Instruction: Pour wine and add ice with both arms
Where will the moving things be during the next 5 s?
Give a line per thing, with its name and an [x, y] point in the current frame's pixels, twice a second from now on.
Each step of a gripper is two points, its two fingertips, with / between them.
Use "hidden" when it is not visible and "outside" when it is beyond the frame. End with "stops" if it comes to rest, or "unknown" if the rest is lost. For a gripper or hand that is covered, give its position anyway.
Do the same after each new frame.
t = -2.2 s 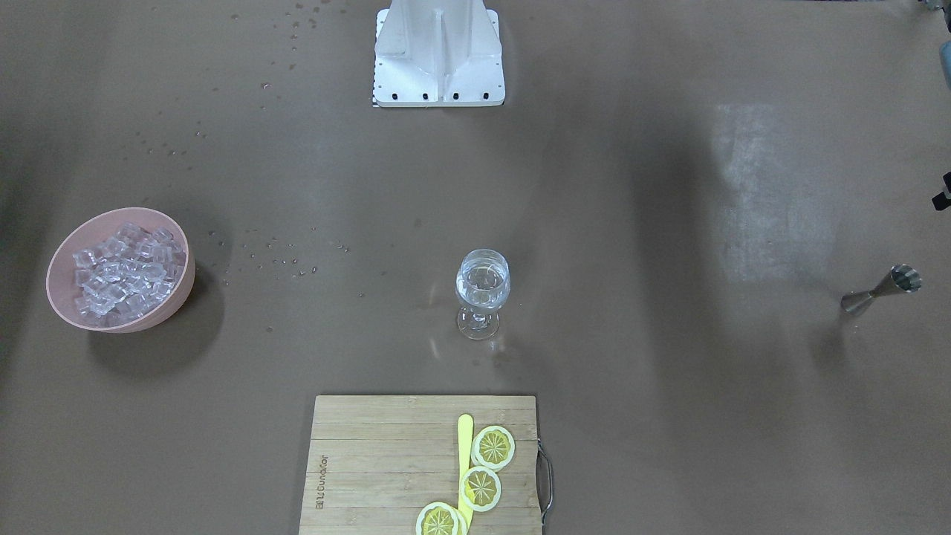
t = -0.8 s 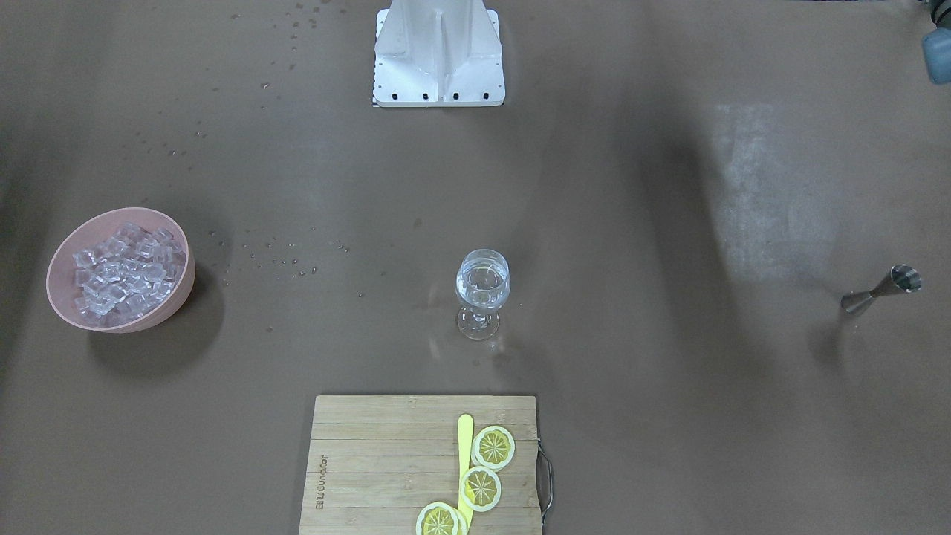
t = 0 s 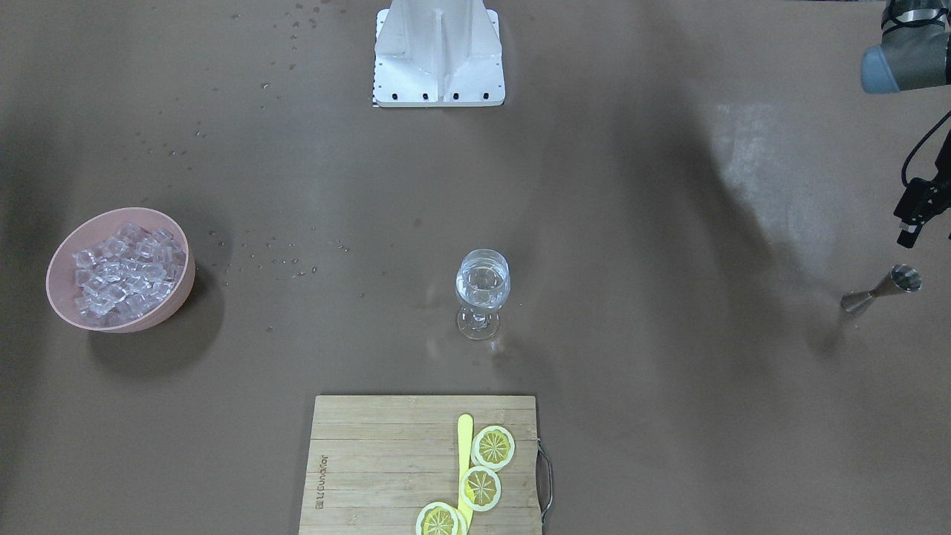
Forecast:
robot's left gripper: outside/[905, 246] [937, 251]/[894, 255] [933, 255]/[892, 261] [928, 254]/[885, 260] [908, 255]/[863, 262] [904, 262]/[858, 270] [901, 279]/[855, 287] [891, 288]/[846, 297] [891, 289]/[847, 297] [889, 293]/[852, 300] [891, 298]/[854, 305]
robot's right gripper: outside outside [71, 306]/[7, 295] [172, 291]/[125, 287] [173, 276]/[126, 273] [153, 268]/[107, 265] [157, 268]/[111, 265] [165, 266]/[120, 264] [174, 264]/[128, 262] [172, 265]/[132, 263] [167, 265]/[140, 265]

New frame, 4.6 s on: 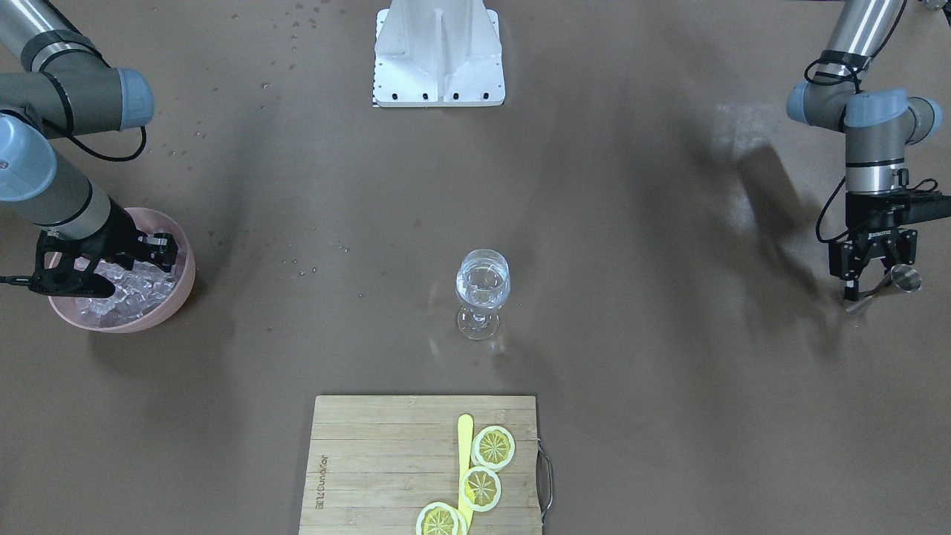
steel jigger: [883, 288] [884, 288] [885, 288] [886, 288] [895, 290] [905, 291] [904, 291] [901, 287] [897, 286] [836, 288] [748, 293]
robot's left gripper: [890, 293]/[852, 301] [891, 298]/[855, 306] [894, 300]/[862, 308] [888, 307]/[872, 311] [890, 312]/[879, 314] [902, 314]/[891, 316] [901, 315]/[888, 317] [899, 312]/[886, 314] [902, 310]/[888, 312] [854, 330]/[839, 333] [741, 336]/[725, 338]
robot's right gripper: [170, 265]/[134, 264] [167, 265]/[140, 265] [169, 267]/[141, 266] [159, 270]/[131, 269] [138, 271]/[129, 271] [136, 270]/[114, 270] [140, 273]/[111, 273] [143, 278]/[114, 277] [147, 284]/[118, 283] stops

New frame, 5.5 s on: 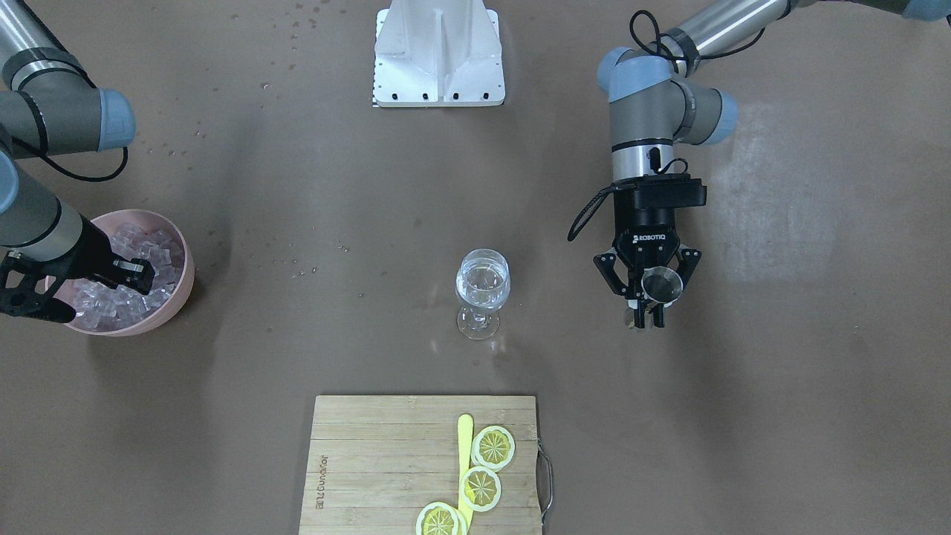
steel jigger: [654, 297] [632, 288] [614, 272] [608, 260] [590, 254] [572, 248] [559, 245] [555, 245] [552, 246] [548, 248] [542, 249]
clear ice cube: [144, 288] [144, 289] [143, 290] [138, 290] [118, 293] [98, 296] [89, 298] [84, 297] [59, 307] [34, 318] [26, 323]
robot's left gripper: [658, 328]/[642, 329] [636, 323]/[620, 324] [624, 306]/[608, 308] [615, 294]/[599, 296] [590, 286]/[574, 287] [577, 280]/[561, 282] stops
robot's right gripper: [149, 287]/[120, 283] [147, 287]/[126, 284] [147, 286]/[134, 284] [147, 286]/[134, 284] [135, 289]/[122, 287] [101, 294]/[86, 292] [98, 297]/[82, 296] [94, 294]/[78, 294] [58, 308]/[40, 308] [28, 321]/[9, 321] [34, 322]/[15, 322]

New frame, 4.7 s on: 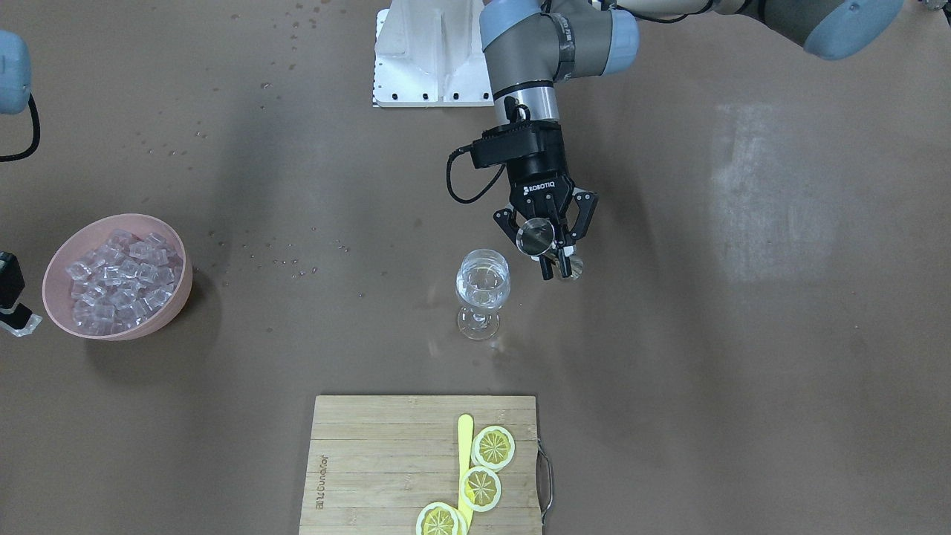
steel jigger: [547, 248] [539, 249] [532, 250] [534, 248] [536, 247] [535, 245] [532, 242] [530, 242] [530, 244] [525, 244] [519, 244]
clear ice cube: [24, 322] [27, 323] [29, 324] [23, 325] [17, 325] [12, 325] [6, 325] stops
robot's left gripper: [567, 278]/[551, 280] [568, 278]/[554, 280] [553, 279]/[538, 281] [555, 277]/[541, 280] [559, 276]/[546, 279] [559, 274]/[546, 277] [554, 266]/[541, 270] [554, 267]/[542, 271] [555, 269]/[543, 273] [554, 269]/[542, 272] [545, 270]/[534, 274]
robot's right gripper: [30, 322]/[11, 322] [37, 321]/[18, 322] [38, 322]/[18, 323] [31, 324]/[12, 324] [24, 324]/[4, 325] [15, 325]/outside [7, 325]/outside [4, 325]/outside stops

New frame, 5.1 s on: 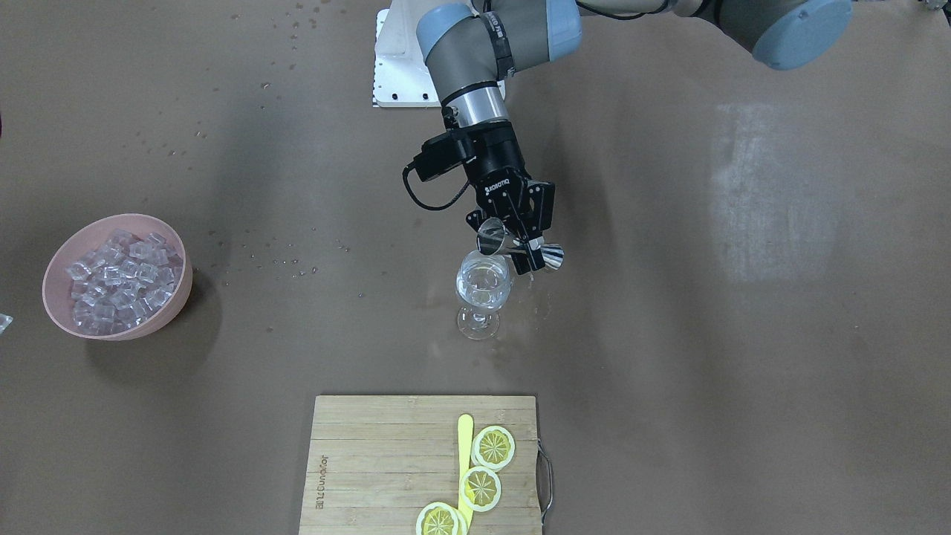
steel jigger: [517, 244] [538, 238] [572, 240] [635, 254] [697, 268] [769, 283] [864, 300] [906, 302] [916, 296] [923, 293] [907, 289]
clear ice cube: [0, 322] [0, 322] [36, 319] [144, 307] [252, 295] [354, 283] [443, 268] [479, 261] [484, 259] [482, 273] [481, 283]
robot's left gripper: [539, 271]/[527, 274] [545, 268]/[531, 270] [578, 267]/[562, 269] [606, 280]/[590, 281] [674, 293]/[658, 294] [773, 314]/[757, 316] [874, 333]/[860, 334] [903, 332]/[890, 334] [917, 316]/[905, 318] [932, 313]/[920, 315] [902, 310]/[890, 312]
robot's right gripper: outside outside [5, 325]/outside [92, 326]/[74, 325] [237, 308]/[219, 306] [368, 278]/[351, 277] [463, 266]/[448, 264] [492, 260]/[477, 258] [493, 258]/[478, 257] [488, 264]/[471, 262] [501, 269]/[438, 264]

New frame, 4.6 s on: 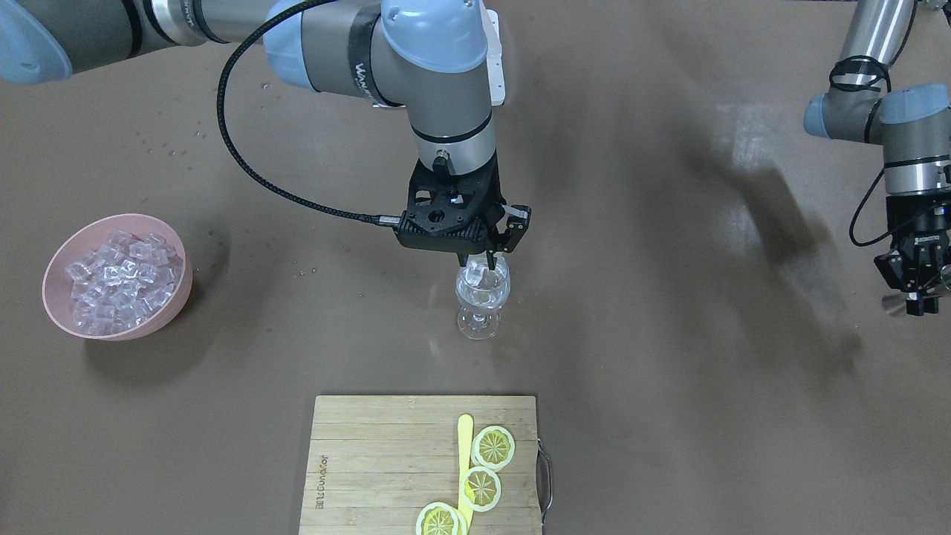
steel jigger: [924, 293] [904, 289] [888, 288] [881, 287] [877, 284] stops
robot's left gripper: [928, 313]/[916, 315] [900, 310]/[889, 312] [884, 308]/[872, 310] [878, 307]/[865, 309] [884, 302]/[850, 305] [901, 281]/[853, 286] [906, 263]/[857, 266] [890, 241]/[841, 244] [883, 231]/[835, 231] [900, 217]/[850, 215] [950, 205]/[895, 204]
robot's right gripper: [489, 265]/[468, 263] [497, 271]/[431, 266] [390, 304]/[320, 299] [204, 343]/[129, 340] outside outside outside outside outside outside outside

